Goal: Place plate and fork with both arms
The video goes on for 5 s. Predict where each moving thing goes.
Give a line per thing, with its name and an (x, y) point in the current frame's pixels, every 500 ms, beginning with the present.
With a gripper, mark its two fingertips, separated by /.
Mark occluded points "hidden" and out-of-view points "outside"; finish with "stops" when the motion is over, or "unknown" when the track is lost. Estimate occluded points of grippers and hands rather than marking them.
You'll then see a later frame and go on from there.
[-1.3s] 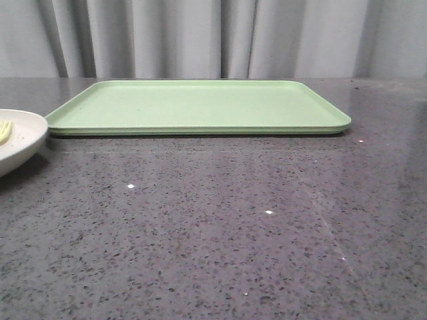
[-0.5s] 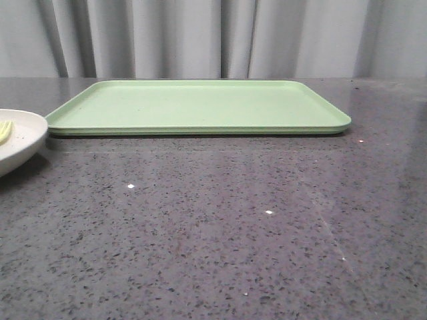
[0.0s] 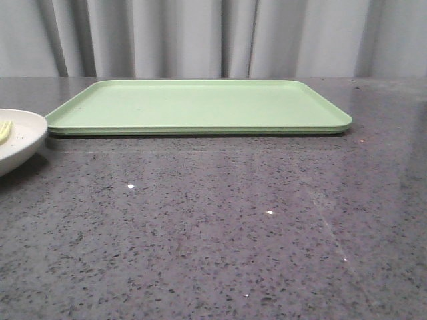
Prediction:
pale pink plate: (19, 140) (19, 140) (19, 140) (19, 140) (19, 140) (19, 140) (19, 140) (19, 140) (19, 140) (22, 140) (48, 119)
yellow plastic fork: (5, 132) (5, 132) (5, 132) (5, 132) (5, 132) (5, 132) (5, 132) (5, 132) (5, 132) (9, 132) (47, 113)

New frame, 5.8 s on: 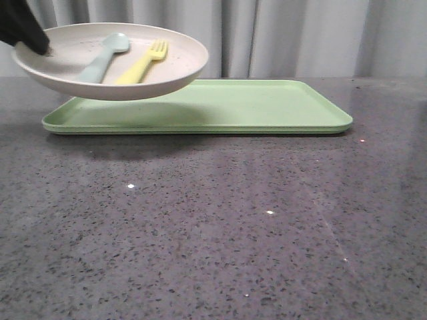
pale pink plate: (111, 61) (169, 74) (204, 86) (203, 97) stops
yellow plastic fork: (142, 64) (193, 76) (222, 87) (222, 97) stops
light blue plastic spoon: (102, 60) (158, 73) (191, 85) (190, 95) stops
robot's left gripper: (46, 49)/(48, 48) (135, 56)/(137, 55) (139, 80)/(140, 79) (138, 90)/(143, 88) (126, 86)/(147, 76) (59, 22)/(85, 12) outside outside outside outside outside
robot's right gripper: outside outside outside outside outside outside outside outside outside (218, 21)/(253, 28) (214, 76)/(248, 80)

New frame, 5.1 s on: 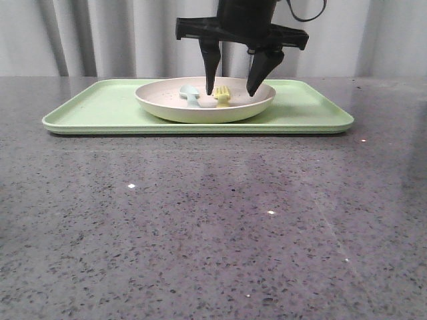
yellow plastic fork: (222, 99) (223, 99) (227, 98) (231, 97) (244, 62) (266, 28) (292, 28) (299, 56) (290, 86) (285, 103) (284, 106)
robot's right gripper: (214, 85)/(248, 88) (216, 102)/(246, 104) (227, 103)/(238, 103) (229, 103)/(237, 103) (230, 98)/(236, 98) (278, 23)/(284, 22) (288, 30)/(294, 29) (292, 68)/(298, 68) (286, 96)/(292, 96) (281, 96)/(301, 96) (282, 79)/(303, 79)

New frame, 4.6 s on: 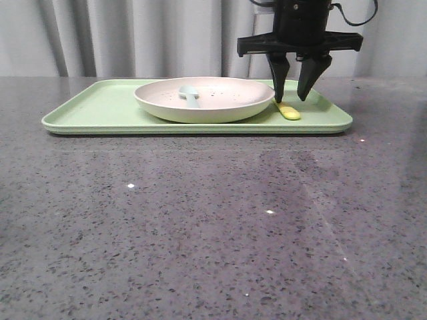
robot's right gripper: (281, 96)/(301, 96) (283, 70)/(304, 70) outside outside outside outside outside stops

